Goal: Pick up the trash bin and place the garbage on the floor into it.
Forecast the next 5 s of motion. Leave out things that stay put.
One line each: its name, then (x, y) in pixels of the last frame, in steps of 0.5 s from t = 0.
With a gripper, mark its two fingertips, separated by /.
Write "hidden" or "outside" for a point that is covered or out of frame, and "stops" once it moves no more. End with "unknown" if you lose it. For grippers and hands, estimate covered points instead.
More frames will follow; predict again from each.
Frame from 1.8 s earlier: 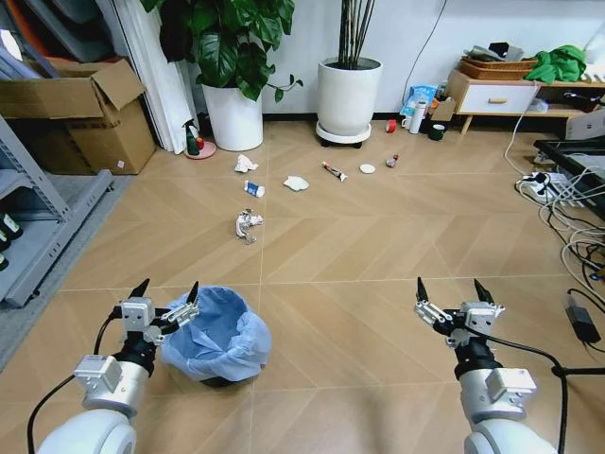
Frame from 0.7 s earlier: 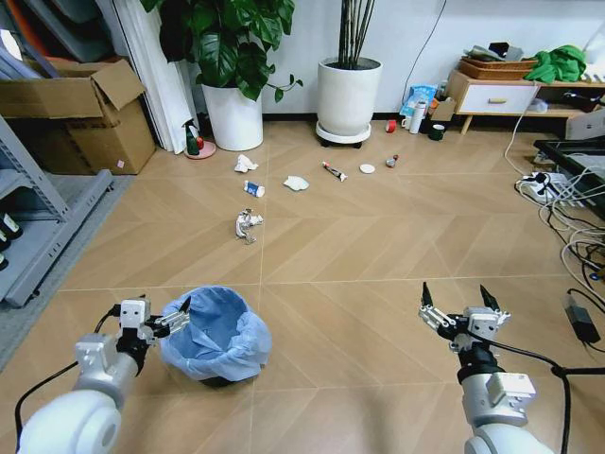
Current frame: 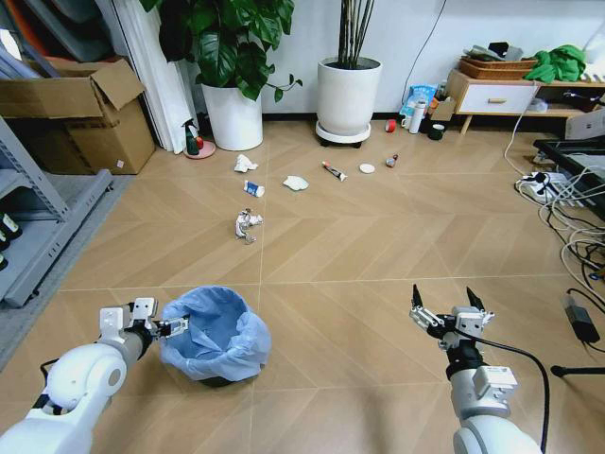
trash bin with blue liner: (216, 335) (216, 335) (216, 335) (214, 331) (211, 319) (209, 306) (216, 311) (217, 310) (219, 312) stops
crumpled printed paper: (248, 225) (248, 225) (248, 225) (248, 225) (248, 225) (248, 225) (248, 228) (248, 246) (269, 270) (291, 293) (312, 322)
small blue and white carton: (254, 189) (254, 189) (254, 189) (254, 189) (254, 189) (254, 189) (254, 191) (255, 204) (273, 220) (292, 237) (309, 256)
crumpled white tissue: (246, 165) (246, 165) (246, 165) (246, 165) (246, 165) (246, 165) (246, 166) (246, 177) (261, 189) (277, 201) (291, 216)
flat pale blue-white wrapper: (296, 184) (296, 184) (296, 184) (296, 184) (296, 184) (296, 184) (297, 185) (300, 198) (320, 213) (341, 228) (361, 245)
robot's left gripper: (152, 318)/(187, 317) (155, 318)/(188, 316) (162, 320)/(184, 319) (173, 319)/(177, 318) (175, 311)/(175, 311) (164, 307)/(165, 307) (170, 310)/(170, 310) (171, 310)/(172, 310) (173, 312)/(173, 312) stops
robot's right gripper: (462, 289)/(417, 288) (459, 294)/(414, 291) (456, 298)/(411, 294) (455, 298)/(410, 295) (463, 295)/(418, 291) (493, 285)/(444, 280) (486, 285)/(438, 280) (480, 288)/(433, 283) (474, 289)/(428, 284) (470, 290)/(424, 285) (468, 291)/(423, 287)

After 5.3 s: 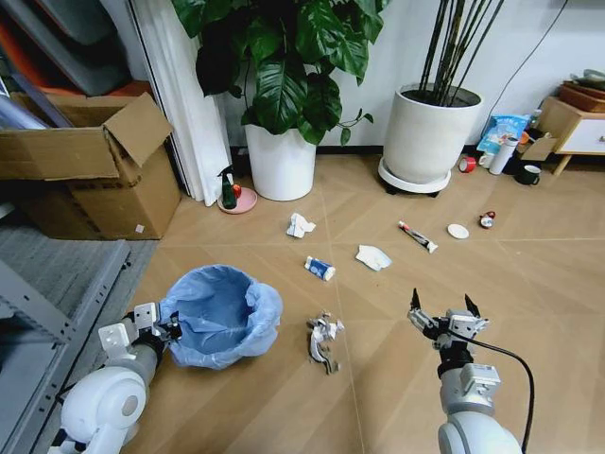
trash bin with blue liner: (221, 316) (218, 316) (216, 315) (214, 315) (213, 316) (214, 315) (216, 311) (219, 308) (222, 306) (226, 303) (230, 301)
crumpled printed paper: (324, 341) (325, 344) (326, 347) (327, 349) (327, 350) (324, 332) (316, 287) (309, 243) (291, 223) (259, 242) (226, 260)
robot's left gripper: (176, 315)/(176, 315) (175, 315)/(175, 315) (171, 315)/(171, 315) (169, 315)/(169, 315) (169, 315)/(169, 315) (170, 315)/(170, 315) (171, 313)/(171, 313) (174, 306)/(174, 306) (186, 299)/(187, 299) (198, 293)/(198, 293) (194, 290)/(194, 290)
robot's right gripper: (460, 296)/(416, 292) (433, 301)/(394, 300) (366, 309)/(338, 315) (334, 319)/(309, 328) (331, 327)/(311, 333) (323, 329)/(317, 330) (324, 318)/(324, 318) (327, 238)/(326, 238) (255, 188)/(254, 188) (216, 234)/(216, 235) (216, 243)/(202, 251)

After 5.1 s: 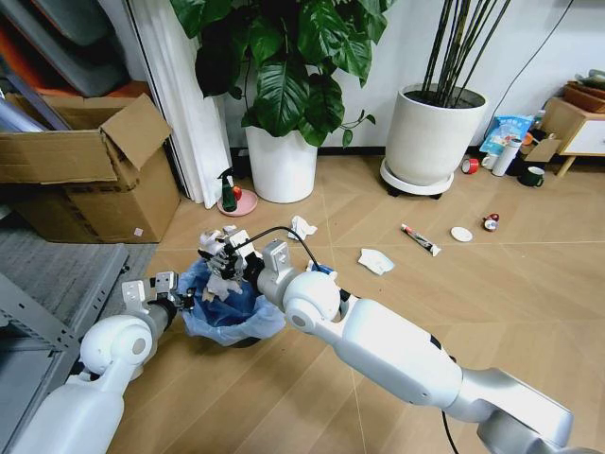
crumpled printed paper: (219, 264) (227, 303) (215, 313) (217, 314) (219, 316) (220, 316) (221, 316) (222, 316) (222, 319) stops
small blue and white carton: (322, 272) (322, 272) (322, 272) (322, 272) (323, 281) (325, 306) (327, 336) (332, 374) (333, 384) stops
crumpled white tissue: (302, 229) (302, 229) (302, 229) (302, 229) (302, 235) (302, 254) (302, 275) (303, 303) (303, 310) stops
flat pale blue-white wrapper: (376, 262) (376, 262) (376, 262) (376, 262) (378, 270) (384, 293) (392, 320) (402, 355) (405, 364) stops
robot's left gripper: (194, 289)/(194, 289) (192, 288)/(193, 288) (179, 297)/(179, 297) (180, 298)/(181, 298) (183, 299)/(183, 299) (184, 299)/(184, 299) (185, 299)/(185, 299) (186, 299)/(186, 299) (186, 301)/(187, 301) stops
robot's right gripper: (218, 242)/(200, 253) (234, 233)/(201, 250) (332, 221)/(300, 228) (409, 253)/(376, 257) (427, 263)/(393, 265) (421, 267)/(387, 269) (414, 270)/(380, 271) (408, 275)/(374, 277) (370, 296)/(343, 309) (337, 346)/(317, 369) (332, 365)/(315, 389)

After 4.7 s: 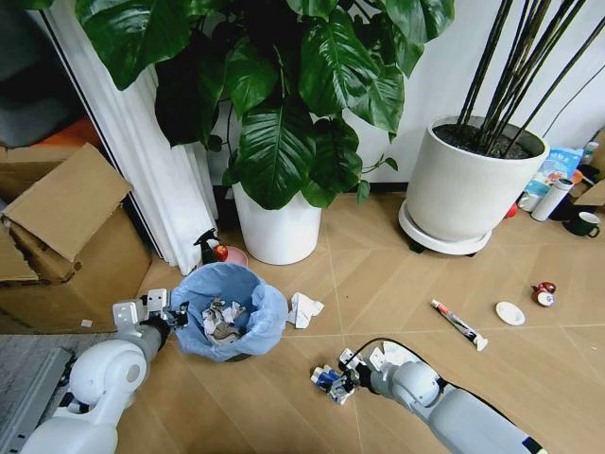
trash bin with blue liner: (229, 312) (230, 313) (231, 311) (231, 309) (231, 308) (230, 309) (231, 310) (237, 313) (244, 312) (245, 308) (242, 307)
crumpled printed paper: (222, 322) (222, 323) (223, 321) (224, 318) (223, 317) (223, 318) (224, 319) (230, 321) (236, 320) stops
small blue and white carton: (333, 384) (333, 384) (332, 384) (333, 381) (336, 355) (353, 303) (356, 261) (305, 228) (249, 242) (233, 271) (234, 295)
robot's left gripper: (186, 304)/(187, 304) (187, 305)/(187, 305) (188, 303)/(188, 303) (189, 301)/(189, 301) (188, 300)/(188, 300) (188, 301)/(188, 301) (189, 302)/(190, 302) (198, 303)/(198, 303) (204, 298)/(204, 298) stops
robot's right gripper: (338, 359)/(320, 383) (330, 367)/(314, 391) (326, 372)/(318, 382) (324, 376)/(324, 377) (328, 350)/(327, 350) (343, 295)/(343, 295) (347, 249)/(346, 250) (300, 208)/(300, 208) (238, 242)/(237, 243) (230, 260)/(220, 269) (241, 248)/(214, 271)

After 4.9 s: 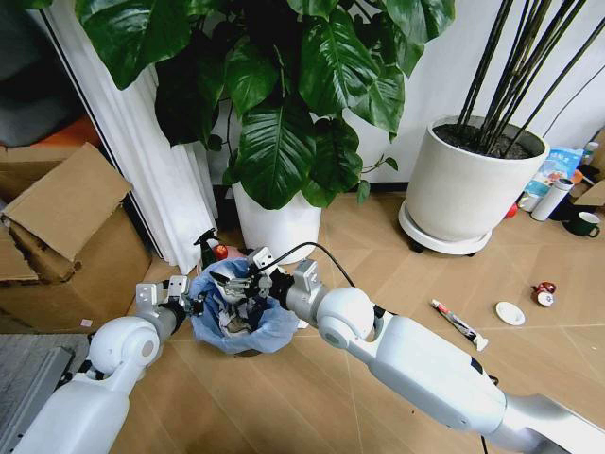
trash bin with blue liner: (243, 307) (239, 307) (231, 306) (228, 306) (229, 306) (230, 306) (232, 306) (233, 310) (237, 313) (242, 314) (246, 313)
crumpled printed paper: (236, 316) (232, 316) (223, 314) (219, 314) (220, 315) (222, 314) (223, 314) (224, 317) (227, 321) (232, 321) (236, 321)
small blue and white carton: (233, 288) (241, 319) (234, 317) (231, 317) (232, 318) (233, 318) (235, 318) (235, 322) (239, 326) (243, 326) (248, 326)
crumpled white tissue: (303, 310) (303, 310) (303, 310) (304, 311) (304, 312) (304, 310) (308, 305) (317, 284) (308, 236) (277, 230) (238, 258)
robot's left gripper: (205, 294)/(205, 294) (199, 295)/(199, 295) (191, 293)/(191, 293) (187, 294)/(187, 294) (187, 293)/(188, 293) (189, 293)/(189, 293) (191, 293)/(191, 293) (192, 296)/(192, 296) (196, 298)/(196, 298) (206, 297)/(206, 297) (208, 296)/(208, 296)
robot's right gripper: (238, 252)/(213, 274) (286, 227)/(256, 243) (319, 269)/(296, 280) (319, 296)/(297, 306) (314, 305)/(293, 315) (310, 309)/(297, 315) (309, 311)/(308, 311) (316, 287)/(316, 287) (314, 230)/(314, 230) (244, 244)/(244, 244) (233, 270)/(225, 277)

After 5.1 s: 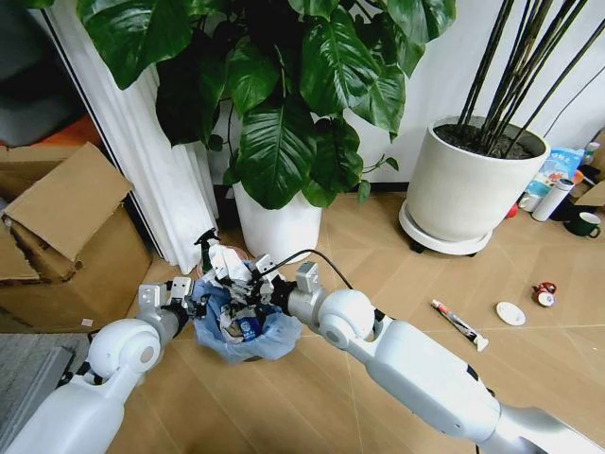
crumpled white tissue: (228, 266) (238, 309) (238, 325) (237, 326) (238, 328) (240, 330) (241, 331) (242, 332) (242, 333) (243, 335) (246, 336)
flat pale blue-white wrapper: hidden hidden hidden (405, 364) (405, 364) (404, 363) (401, 357) (402, 340) (390, 288) (335, 243) (246, 258)
robot's right gripper: (231, 269)/(218, 279) (243, 267)/(216, 290) (256, 250)/(226, 270) (353, 258)/(325, 265) (407, 319)/(381, 326) (406, 348)/(380, 352) (403, 352)/(388, 354) (397, 347)/(397, 347) (396, 277)/(396, 277) (320, 240)/(320, 240) (229, 254)/(229, 254)

